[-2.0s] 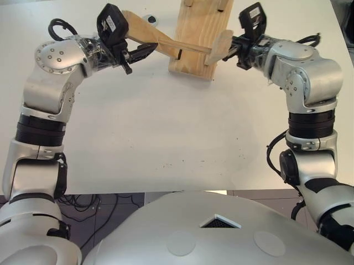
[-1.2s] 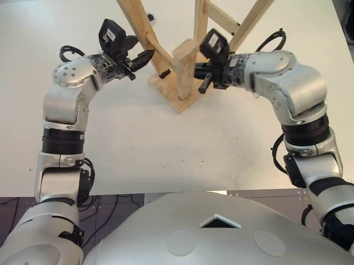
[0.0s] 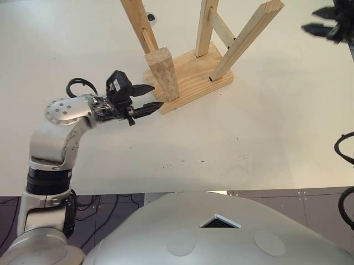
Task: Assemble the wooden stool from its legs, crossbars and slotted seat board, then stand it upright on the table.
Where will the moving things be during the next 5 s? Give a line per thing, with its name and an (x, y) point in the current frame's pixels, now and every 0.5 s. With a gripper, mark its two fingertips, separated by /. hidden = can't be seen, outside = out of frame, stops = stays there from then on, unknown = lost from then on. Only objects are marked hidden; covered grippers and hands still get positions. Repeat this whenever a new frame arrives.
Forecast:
wooden stool: (195, 46) (197, 47) (199, 51) (197, 55) (195, 56) (195, 55) (191, 60) (185, 60) (167, 53) (155, 48) (152, 48)
left gripper: (164, 103)/(155, 88) (178, 100)/(168, 85) (177, 103)/(168, 87) (172, 103)/(165, 89) (169, 103)/(164, 90) (168, 103)/(164, 91) (166, 73)/(162, 72) (160, 60)/(154, 57) (140, 49)/(134, 47) (121, 40)/(115, 40) (109, 64)/(101, 55)
right gripper: (301, 27)/(312, 13) (248, 62)/(255, 48) (236, 76)/(241, 60) (230, 90)/(236, 74) (224, 101)/(229, 85) (219, 100)/(223, 89) (210, 95)/(214, 90) (216, 84)/(219, 81) (225, 73)/(229, 68) (209, 84)/(214, 69) (201, 84)/(205, 70)

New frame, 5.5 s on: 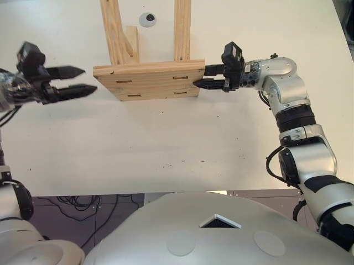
wooden stool: (149, 49) (149, 51) (148, 53) (149, 42) (151, 23) (152, 3) (137, 6) (122, 10) (106, 19) (98, 26) (97, 23)
left gripper: (98, 88)/(86, 71) (118, 88)/(105, 73) (124, 87)/(112, 75) outside outside outside outside outside (44, 0)/(39, 0) (42, 0)/(39, 0) (42, 0)/(23, 0)
right gripper: (192, 83)/(196, 71) (192, 87)/(196, 75) (196, 85)/(198, 73) (206, 64)/(209, 55) (217, 34)/(223, 28) (228, 4)/(238, 1) (221, 8)/(232, 8) (214, 12)/(226, 15) (208, 22)/(224, 25) (205, 31)/(224, 33) (205, 33)/(223, 36)

